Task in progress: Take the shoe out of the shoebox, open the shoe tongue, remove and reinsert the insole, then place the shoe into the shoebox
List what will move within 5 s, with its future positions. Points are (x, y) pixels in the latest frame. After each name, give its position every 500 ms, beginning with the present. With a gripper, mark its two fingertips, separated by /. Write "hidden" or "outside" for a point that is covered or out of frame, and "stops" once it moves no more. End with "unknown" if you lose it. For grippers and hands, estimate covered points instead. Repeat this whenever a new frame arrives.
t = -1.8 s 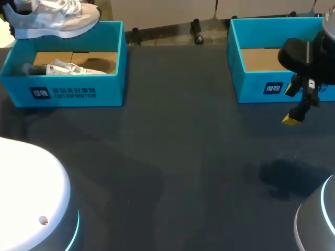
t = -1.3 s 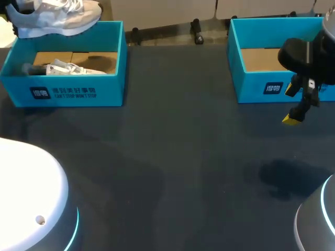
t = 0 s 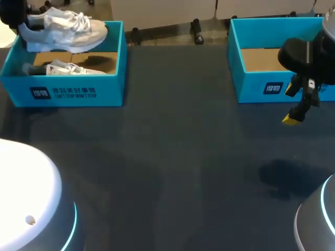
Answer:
white and beige sneaker: (64, 31) (71, 41) (75, 44) (75, 46) (76, 48) (77, 49) stops
robot's left gripper: (23, 34)/(18, 34) (32, 44)/(27, 44) (37, 45)/(33, 45) (38, 46)/(33, 46) (42, 49)/(38, 49) (46, 52)/(39, 52) (46, 48)/(35, 46) (45, 39)/(25, 38) (38, 38)/(15, 38) (33, 40)/(9, 40) (30, 47)/(6, 46)

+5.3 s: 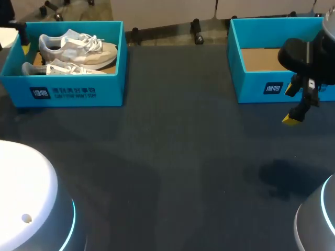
white sneaker with black N logo: (64, 75) (64, 75) (64, 75) (64, 75) (64, 75) (64, 75) (64, 75) (65, 63) (67, 51) (67, 41) (67, 33)
robot's left gripper: (24, 53)/(0, 51) (27, 63)/(10, 61) (31, 68)/(17, 66) (34, 70)/(19, 69) (38, 75)/(21, 73) (37, 78)/(22, 77) (32, 79)/(23, 78) (27, 72)/(23, 72) (28, 51)/(25, 51) (26, 39)/(23, 38) (25, 33)/(21, 32)

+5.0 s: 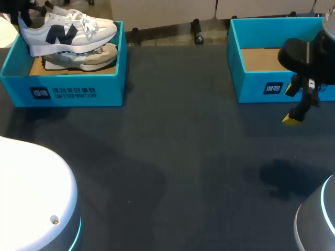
white sneaker with black N logo: (67, 33) (65, 37) (63, 40) (64, 51) (75, 70) (99, 92) (126, 112) (148, 123) (164, 139) (173, 149) (180, 154)
robot's left gripper: (25, 33)/(21, 32) (24, 33)/(21, 33) (19, 40)/(15, 40) (17, 52)/(13, 51) (25, 70)/(21, 69) (46, 89)/(42, 88) (69, 109)/(64, 108) (88, 123)/(84, 122) (104, 138)/(100, 138) (119, 147)/(115, 147) (129, 152)/(125, 151)

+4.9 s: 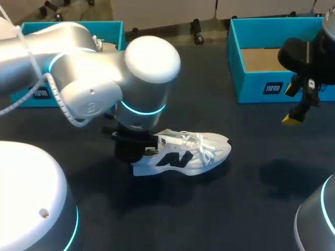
robot's left gripper: (127, 152)/(123, 151) (133, 153)/(129, 152) (140, 153)/(128, 151) (144, 136)/(115, 137) (122, 128)/(93, 136) (95, 136)/(68, 150) (71, 137)/(44, 155) (69, 135)/(45, 157) (74, 134)/(57, 159) (77, 121)/(70, 142) (83, 132)/(79, 154)

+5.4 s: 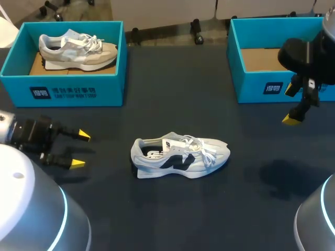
robot's left gripper: (89, 140)/(85, 163) (89, 140)/(84, 162) (100, 142)/(97, 164) (115, 144)/(115, 167) (128, 147)/(129, 170) (139, 149)/(141, 172) (146, 149)/(148, 171) (150, 150)/(152, 170) stops

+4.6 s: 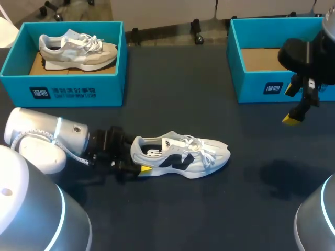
robot's right gripper: (287, 123)/(289, 98) (287, 123)/(289, 98) (248, 111)/(265, 91) (217, 105)/(243, 91) (189, 105)/(219, 97) (175, 113)/(205, 106) (167, 128)/(196, 121) (162, 139)/(191, 134) (158, 142)/(187, 140) stops

